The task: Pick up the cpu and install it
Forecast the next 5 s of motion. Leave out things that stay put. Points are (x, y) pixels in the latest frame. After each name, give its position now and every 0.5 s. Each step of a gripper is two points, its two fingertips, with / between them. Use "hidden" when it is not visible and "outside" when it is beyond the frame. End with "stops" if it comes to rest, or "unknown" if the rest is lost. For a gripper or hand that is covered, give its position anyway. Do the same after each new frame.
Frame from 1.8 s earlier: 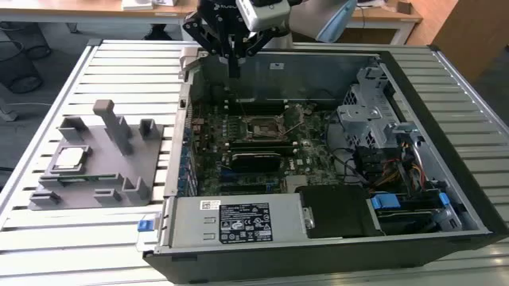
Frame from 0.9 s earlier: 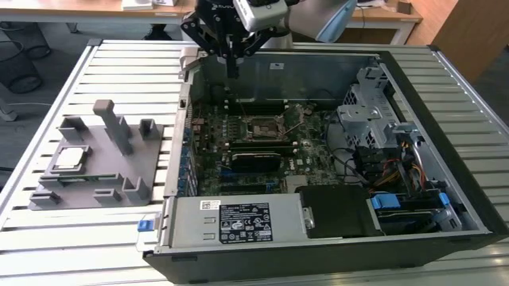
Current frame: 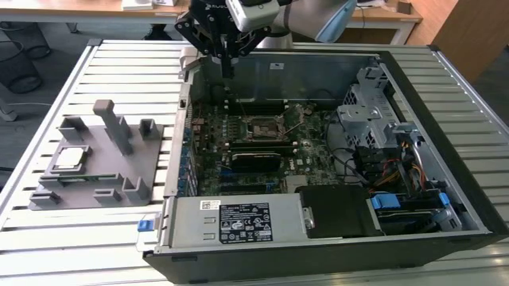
gripper: (227, 80)/(226, 80) (223, 80)/(222, 80) (220, 80)/(218, 80) (216, 80)/(214, 80) (212, 80)/(210, 80) (208, 80)/(206, 80) (203, 81)/(202, 81) (199, 81)/(197, 81) (194, 80)/(192, 80) (187, 80)/(186, 80) (179, 79)/(178, 78)

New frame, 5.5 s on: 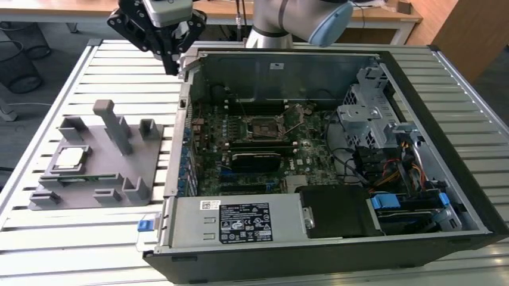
gripper: (174, 78)/(173, 78) (169, 78)/(167, 78) (162, 78)/(160, 78) (153, 78)/(152, 78) (146, 78)/(145, 78) (139, 78)/(137, 78) (132, 78)/(131, 78) (125, 78)/(124, 78) (118, 78)/(116, 78) (110, 78)/(109, 78) (104, 79)/(103, 79)

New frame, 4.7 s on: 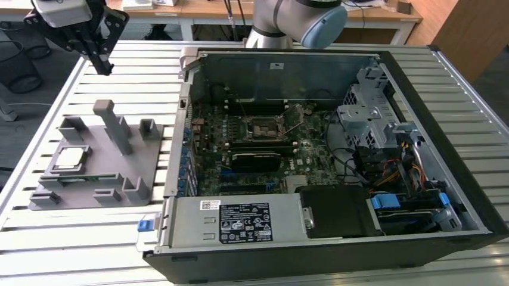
gripper: (108, 79)/(107, 78) (102, 79)/(101, 79) (94, 81)/(93, 80) (86, 84)/(84, 84) (76, 90)/(75, 90) (67, 94)/(66, 94) (59, 96)/(57, 96) (52, 97)/(51, 97) (44, 98)/(43, 98) (36, 100)/(34, 99) (29, 101)/(27, 101)

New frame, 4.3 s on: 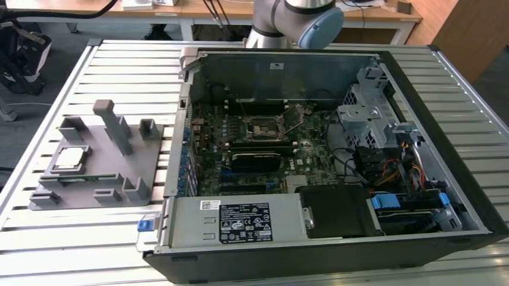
gripper: (40, 99)/(38, 99) (31, 100)/(29, 100) (26, 101)/(24, 101) (22, 102)/(21, 102) (21, 102)/(20, 102) (21, 103)/(20, 103) (22, 104)/(20, 104) (23, 107)/(21, 107) (24, 109)/(23, 109) (29, 110)/(19, 110) (35, 113)/(14, 112)

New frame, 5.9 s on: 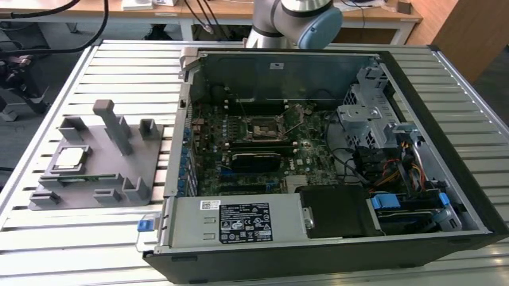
gripper: (44, 118)/(9, 117) (47, 122)/(11, 121) (49, 123)/(13, 123) (51, 125)/(15, 126) (53, 128)/(18, 129) (54, 130)/(19, 131) (56, 132)/(21, 132) (57, 134)/(22, 135) (60, 136)/(21, 138) (62, 138)/(24, 140) (65, 141)/(27, 143)

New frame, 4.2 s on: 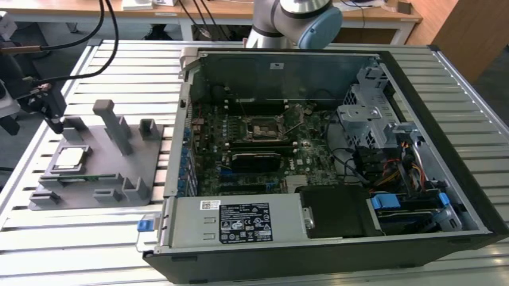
gripper: (60, 137)/(22, 139) (64, 139)/(26, 142) (66, 142)/(29, 144) (67, 144)/(30, 146) (68, 144)/(31, 147) (68, 145)/(31, 147) (69, 145)/(32, 147) (70, 146)/(33, 149) (72, 148)/(35, 150) (74, 151)/(38, 153) (76, 152)/(41, 155)

